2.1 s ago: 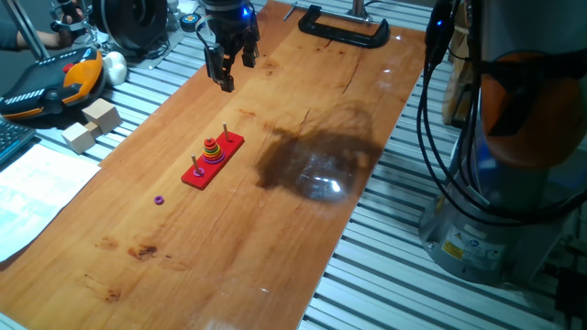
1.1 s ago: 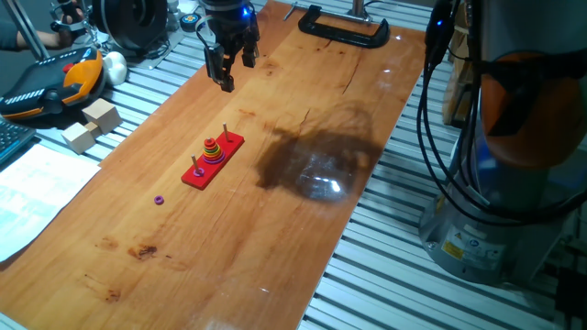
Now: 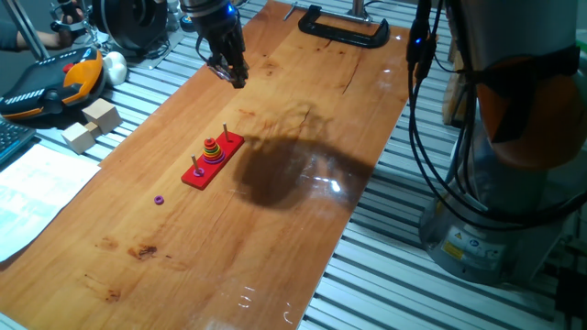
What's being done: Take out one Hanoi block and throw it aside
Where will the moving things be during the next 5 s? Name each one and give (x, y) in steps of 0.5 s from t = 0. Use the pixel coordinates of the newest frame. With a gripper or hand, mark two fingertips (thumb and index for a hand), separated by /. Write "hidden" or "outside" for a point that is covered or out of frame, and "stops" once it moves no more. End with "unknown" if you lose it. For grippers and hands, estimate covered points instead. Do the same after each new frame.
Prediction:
human hand: (72, 17)/(82, 13) (72, 17)/(82, 13) (72, 17)/(82, 13) (72, 17)/(82, 13) (70, 14)/(79, 9) (63, 8)/(73, 4) (50, 1)/(61, 0) outside outside (36, 1)/(46, 0) (36, 3)/(47, 1)
gripper: (240, 85)/(243, 78) (241, 81)/(241, 81) (241, 81)/(241, 81) (241, 81)/(241, 81) (241, 81)/(241, 81) (241, 82)/(241, 82) (241, 82)/(241, 82) (241, 82)/(241, 82) (231, 84)/(231, 84) (209, 96)/(209, 95) (200, 111)/(206, 101)

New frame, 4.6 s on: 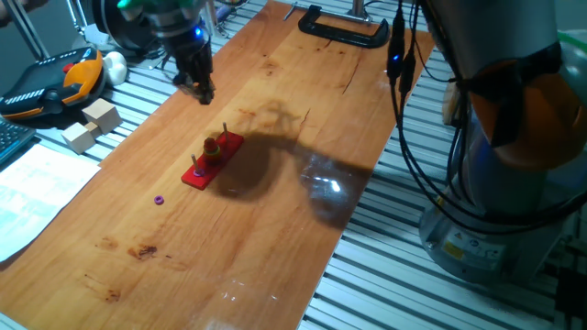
human hand: (36, 1)/(46, 0) (36, 4)/(47, 2) (38, 7)/(49, 5) (41, 12)/(52, 9) stops
gripper: (206, 100)/(207, 98) (199, 115)/(205, 104) (198, 127)/(205, 116) (201, 139)/(209, 125) (202, 144)/(210, 130) (203, 145)/(211, 132) (204, 146)/(211, 133) (205, 146)/(211, 135) (206, 144)/(210, 137) stops

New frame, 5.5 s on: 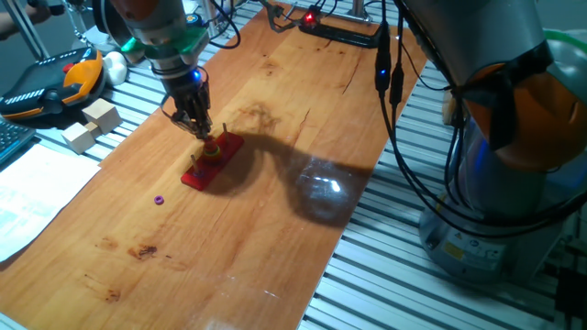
small red Hanoi ring: (210, 143) (210, 143) (210, 143) (210, 143) (210, 143) (209, 140) (204, 133) (195, 133) (185, 139) (178, 151) (183, 174)
human hand: (39, 9)/(50, 6) (39, 10)/(50, 8) (40, 12)/(51, 9) (42, 13)/(53, 10) (42, 14)/(53, 11) (41, 12)/(52, 10) (39, 9)/(50, 7) (35, 9)/(46, 6) (30, 10)/(41, 7) (26, 13)/(36, 10) (24, 17)/(34, 14)
gripper: (202, 134)/(204, 130) (200, 134)/(204, 127) (201, 140)/(208, 129) (204, 142)/(210, 132) (206, 144)/(212, 134) (207, 143)/(211, 137) (203, 134)/(207, 128) (196, 133)/(200, 127) (183, 141)/(189, 134) (173, 152)/(179, 145) (173, 164)/(181, 156)

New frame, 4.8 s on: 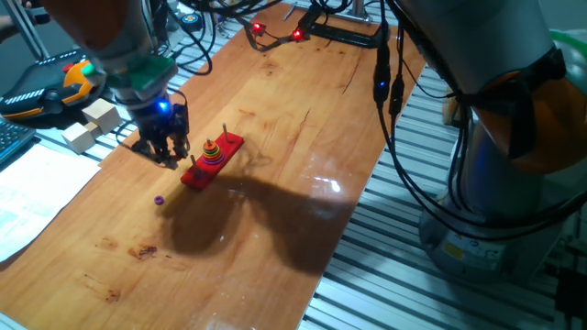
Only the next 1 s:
small red Hanoi ring: (177, 160) (191, 195) (191, 195)

